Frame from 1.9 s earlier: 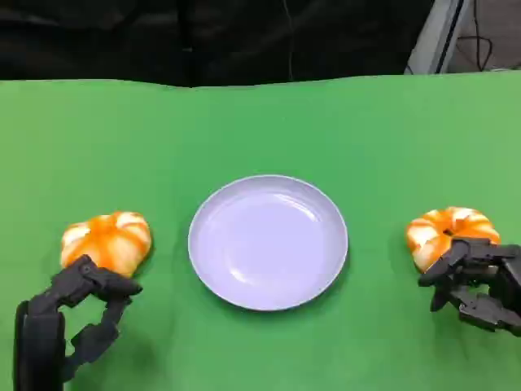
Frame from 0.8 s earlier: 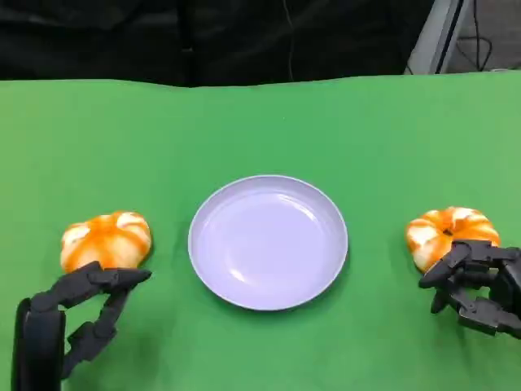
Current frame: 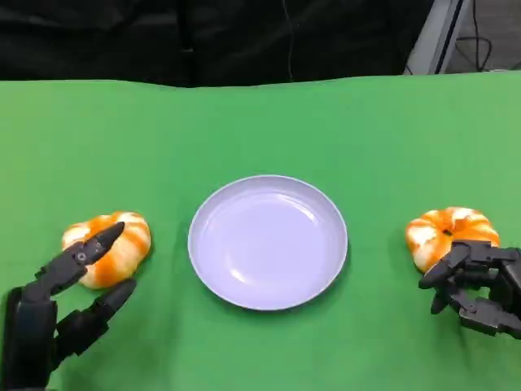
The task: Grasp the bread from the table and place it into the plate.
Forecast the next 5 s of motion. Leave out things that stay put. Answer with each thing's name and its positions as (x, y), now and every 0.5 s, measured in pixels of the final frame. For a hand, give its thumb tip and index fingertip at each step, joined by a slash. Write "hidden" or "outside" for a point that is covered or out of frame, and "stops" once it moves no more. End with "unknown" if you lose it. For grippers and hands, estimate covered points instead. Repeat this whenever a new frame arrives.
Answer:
left robot hand: (134, 281)/(124, 222) (135, 281)/(114, 210) (127, 290)/(102, 208) (117, 289)/(93, 200) (118, 283)/(98, 194) (128, 278)/(110, 192) (138, 273)/(123, 190) (133, 277)/(125, 199) (128, 282)/(127, 208) (127, 282)/(131, 213) (125, 275)/(133, 220)

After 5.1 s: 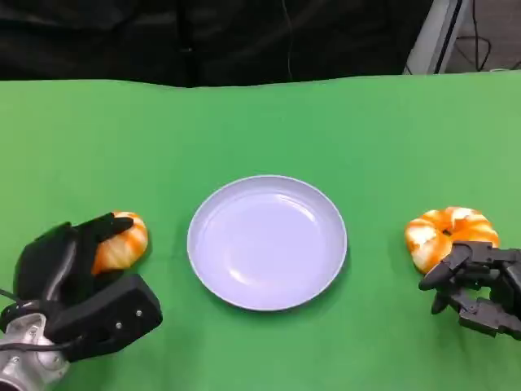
orange striped bread: (103, 246) (102, 243) (105, 228) (127, 208) (162, 198) (202, 198) (248, 211) (268, 221) (266, 230) (271, 240) (279, 252)
left robot hand: (125, 273)/(133, 222) (124, 271)/(130, 226) (127, 259)/(133, 213) (147, 242)/(154, 198) (178, 235)/(188, 190) (214, 237)/(227, 191) (259, 250)/(274, 205) (277, 260)/(295, 216) (276, 267)/(294, 223) (280, 277)/(298, 227) (287, 291)/(305, 228)

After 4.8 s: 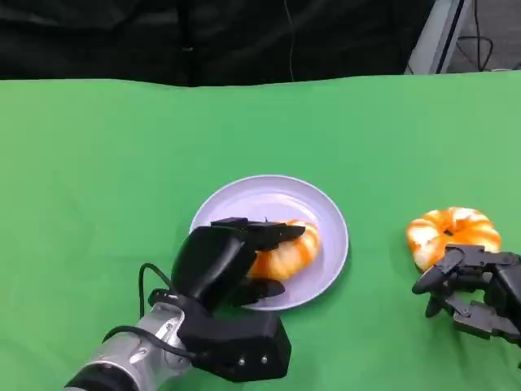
left robot hand: (284, 288)/(305, 230) (291, 295)/(305, 226) (288, 284)/(296, 211) (279, 278)/(281, 201) (260, 280)/(258, 197) (234, 281)/(226, 196) (199, 281)/(184, 199) (164, 280)/(142, 202) (147, 278)/(121, 202) (146, 280)/(123, 211) (147, 283)/(127, 219)

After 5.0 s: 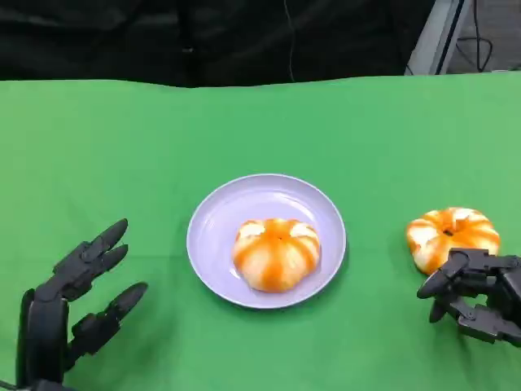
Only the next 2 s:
left robot hand: (147, 283)/(127, 219) (133, 278)/(146, 248) (132, 277)/(148, 258) (131, 277)/(150, 267) (132, 280)/(149, 273)

